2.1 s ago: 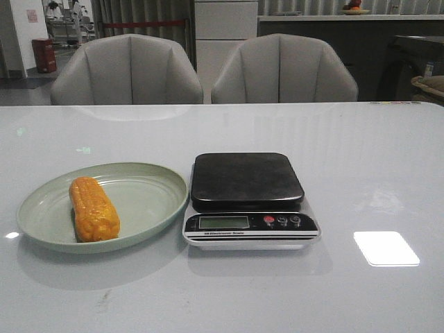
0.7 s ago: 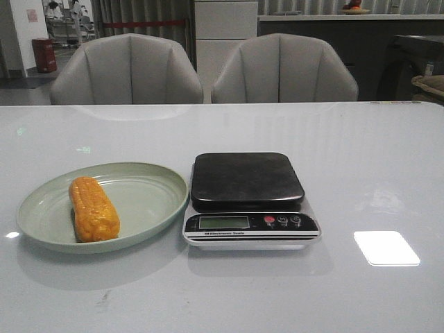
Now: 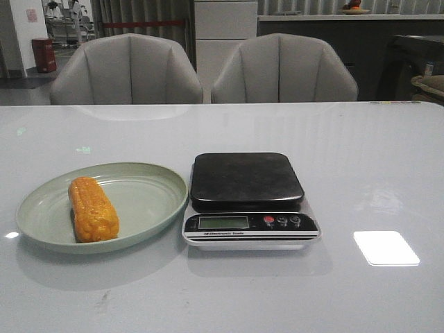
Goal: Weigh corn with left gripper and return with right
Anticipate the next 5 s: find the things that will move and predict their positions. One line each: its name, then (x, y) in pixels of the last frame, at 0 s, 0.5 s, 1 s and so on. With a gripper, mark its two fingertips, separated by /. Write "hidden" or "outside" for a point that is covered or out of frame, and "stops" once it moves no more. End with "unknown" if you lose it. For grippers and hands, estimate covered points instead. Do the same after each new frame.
orange corn cob: (94, 210) (94, 210) (94, 210) (108, 197) (139, 167) (194, 157) (247, 162) (250, 174) stops
robot's left gripper: outside outside (39, 183)/(100, 169) (86, 226)/(143, 209) (128, 211)/(153, 204) (218, 155)/(242, 149) (250, 182)/(287, 175) (227, 136)/(274, 125) (102, 36)/(154, 19) outside outside

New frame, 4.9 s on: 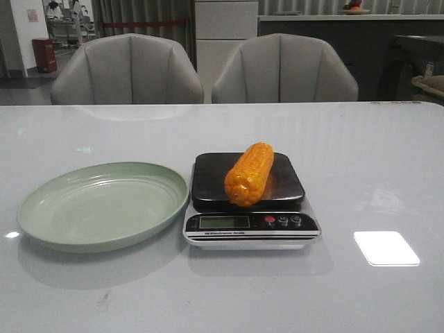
orange corn cob: (250, 174) (250, 174) (250, 174) (250, 174) (250, 174) (250, 174) (250, 174) (211, 159) (170, 165) (132, 186) (96, 205)
robot's right gripper: outside outside outside outside (343, 75)/(402, 87) (230, 104)/(283, 118) (221, 168)/(274, 175) (207, 182)/(246, 190) (95, 194)/(137, 203) (68, 220)/(125, 223) (97, 122)/(159, 118)

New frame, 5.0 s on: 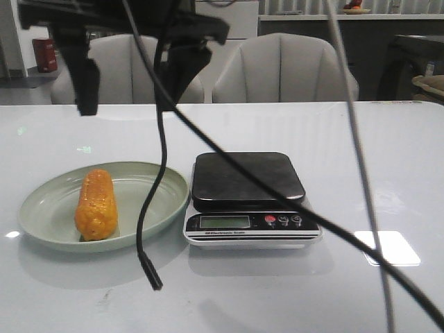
robot's right gripper: (89, 126)/(152, 122) (267, 74)/(321, 73) outside outside outside outside outside outside outside outside outside

